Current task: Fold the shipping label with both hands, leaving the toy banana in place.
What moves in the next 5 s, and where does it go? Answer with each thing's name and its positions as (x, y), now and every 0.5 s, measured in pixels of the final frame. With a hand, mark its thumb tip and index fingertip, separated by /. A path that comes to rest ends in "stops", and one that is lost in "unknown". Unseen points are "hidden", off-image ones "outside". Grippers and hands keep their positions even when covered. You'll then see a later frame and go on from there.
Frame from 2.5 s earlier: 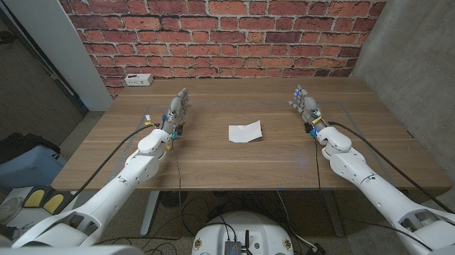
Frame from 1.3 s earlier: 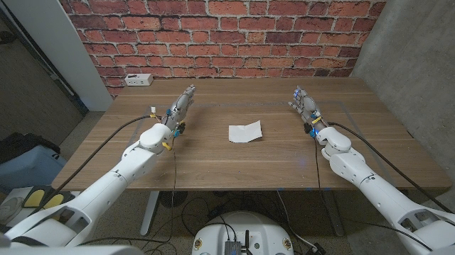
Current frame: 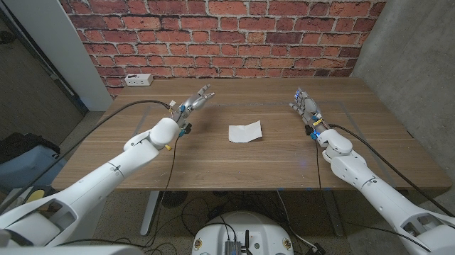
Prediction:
left robot hand: (214, 94)/(209, 85) (220, 98)/(216, 88) (226, 102)/(221, 91) (230, 106)/(226, 95) (235, 110)/(231, 98) (237, 115)/(235, 102) (237, 119)/(235, 106) (236, 123)/(234, 111) (235, 126)/(234, 115) (233, 127)/(233, 118) (232, 129)/(234, 123)
right robot hand: (289, 104)/(299, 88) (289, 105)/(298, 89) (289, 106)/(297, 90) (288, 107)/(296, 91) (287, 108)/(295, 92) (285, 108)/(291, 94) (283, 109)/(287, 96) (281, 111)/(284, 98) (279, 113)/(281, 100) (279, 115)/(279, 103) (277, 118)/(276, 106)

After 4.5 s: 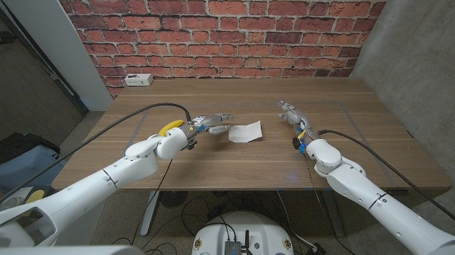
left robot hand: (233, 127)/(233, 118) (232, 129)/(234, 123) (233, 130)/(234, 126) (233, 132)/(235, 130) (232, 132)/(233, 131) (233, 134)/(235, 132) stops
right robot hand: (279, 115)/(279, 103) (277, 118)/(276, 106) (273, 118)/(272, 107) (269, 119)/(268, 108) (265, 119)/(264, 109) (263, 120)/(263, 111) (262, 121)/(262, 113) (261, 122)/(261, 115) (260, 123)/(260, 118) (257, 122)/(257, 117) (254, 121)/(254, 116)

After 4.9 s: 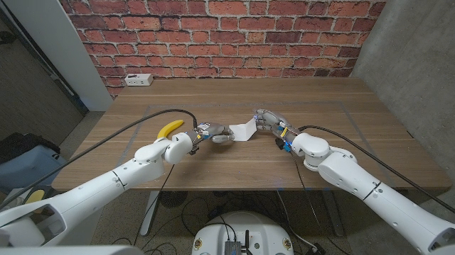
white shipping label: (244, 131) (242, 130) (241, 130) (240, 130) (239, 130) (238, 130) (237, 129) (236, 129) (236, 128) (235, 128) (232, 130)
right robot hand: (255, 121)/(255, 116) (252, 118)/(252, 113) (251, 117)/(251, 112) (248, 118)/(249, 113) (244, 119)/(245, 114) (240, 118)/(242, 114) (235, 119)/(236, 115) (233, 119)/(233, 115) (231, 119)/(231, 116) (230, 120)/(229, 117) (228, 121)/(227, 118)

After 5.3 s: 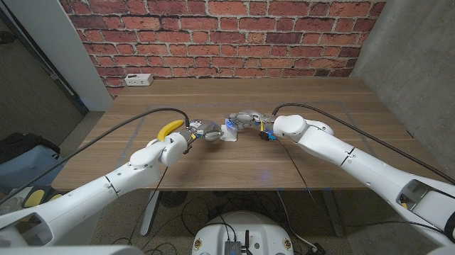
white shipping label: (229, 131) (226, 133) (224, 134) (223, 136) (223, 137) (224, 137) (225, 137) (228, 135) (232, 135) (234, 137) (237, 138)
left robot hand: (223, 134)/(224, 132) (221, 133)/(221, 131) (218, 126)/(217, 124) (213, 119)/(213, 117) (208, 113)/(208, 109) (208, 114)/(208, 111) (207, 115)/(207, 112) (208, 117)/(208, 114) stops
right robot hand: (227, 122)/(225, 118) (223, 123)/(220, 119) (219, 125)/(216, 120) (217, 127)/(213, 122) (216, 129)/(212, 124) (217, 131)/(214, 127) (218, 132)/(216, 131) (222, 133)/(221, 130) (225, 134)/(225, 130) (227, 136)/(227, 131) (230, 137)/(230, 133)

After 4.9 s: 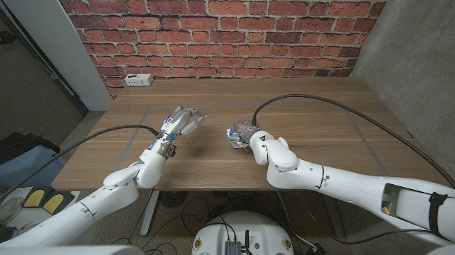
left robot hand: (207, 116)/(206, 115) (213, 127)/(210, 117) (216, 138)/(214, 119) (220, 145)/(220, 123) (224, 149)/(227, 130) (228, 149)/(231, 133) (231, 149)/(234, 135) stops
right robot hand: (230, 137)/(230, 132) (231, 138)/(231, 133) (232, 138)/(232, 134) (233, 138)/(233, 134) (233, 139)/(233, 135) (233, 139)/(233, 135) (233, 139)/(233, 135) (233, 140)/(234, 134) (234, 138)/(236, 132) (237, 135)/(240, 129) (239, 133)/(244, 129)

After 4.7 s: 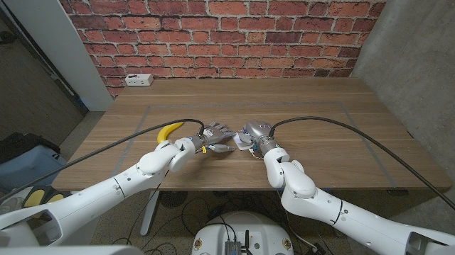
right robot hand: (238, 133)/(242, 129) (239, 133)/(245, 130) (242, 135)/(247, 131) (244, 133)/(249, 129) (246, 131)/(251, 128) (247, 129)/(252, 127) (246, 132)/(251, 129) (244, 132)/(250, 130) (244, 132)/(250, 130) (243, 130)/(244, 127) (242, 130)/(244, 128)

